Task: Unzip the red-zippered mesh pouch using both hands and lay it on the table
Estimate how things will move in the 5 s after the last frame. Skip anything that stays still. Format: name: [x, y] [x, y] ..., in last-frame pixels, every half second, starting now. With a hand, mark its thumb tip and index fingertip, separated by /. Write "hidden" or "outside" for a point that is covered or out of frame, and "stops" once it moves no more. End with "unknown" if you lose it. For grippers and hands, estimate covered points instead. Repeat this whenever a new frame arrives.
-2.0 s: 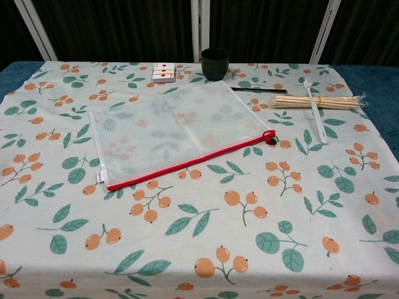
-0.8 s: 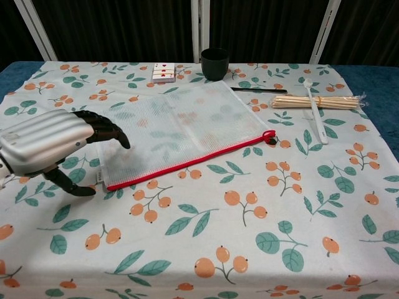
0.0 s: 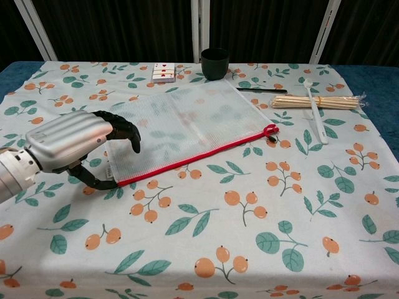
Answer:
white mesh pouch with red zipper: [183, 128] [186, 120] [148, 130] [105, 141] [120, 136] [112, 137] stops
left robot hand: [117, 184]/[138, 152] [118, 151]/[132, 146] [60, 125]/[70, 130] [0, 147]/[1, 149] [40, 136]/[73, 94] [0, 128]/[7, 70] [59, 148]/[79, 111] [183, 175]/[203, 156] [199, 181]/[209, 169] [199, 179]/[205, 174] [200, 177]/[204, 174]

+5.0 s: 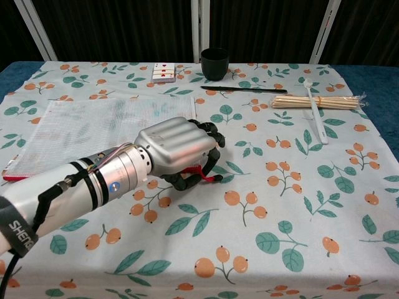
white mesh pouch with red zipper: [112, 137] [109, 129] [97, 113] [97, 111] [97, 110] [97, 108] [102, 108] [104, 94] [113, 79] [135, 63] [172, 51]
left robot hand: [200, 177]/[204, 174] [189, 122]/[193, 118] [128, 45]/[132, 42] [112, 34]/[116, 30] [104, 26]/[109, 23] [101, 22]/[105, 19] [91, 22]/[96, 20] [85, 36]/[87, 29] [86, 43]/[87, 35] [85, 67]/[86, 60] [76, 106]/[81, 100]
right robot hand: outside outside [391, 57]/[387, 0] [262, 66]/[226, 16] [176, 66]/[138, 17] [137, 63]/[113, 19] [119, 54]/[110, 34] [110, 21]/[114, 16] [108, 7]/[113, 2] outside outside

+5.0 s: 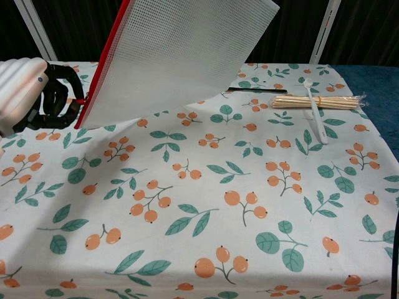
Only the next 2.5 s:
white mesh pouch with red zipper: [172, 51] [177, 49] [180, 84] [189, 132] [200, 144] [200, 144]
left robot hand: [76, 106]/[81, 100] [59, 125]/[62, 119] [58, 137]/[62, 87] [18, 113]/[7, 70] outside outside
right robot hand: outside outside [185, 14]/[185, 10] [251, 105]/[233, 92] [339, 161]/[281, 103] outside

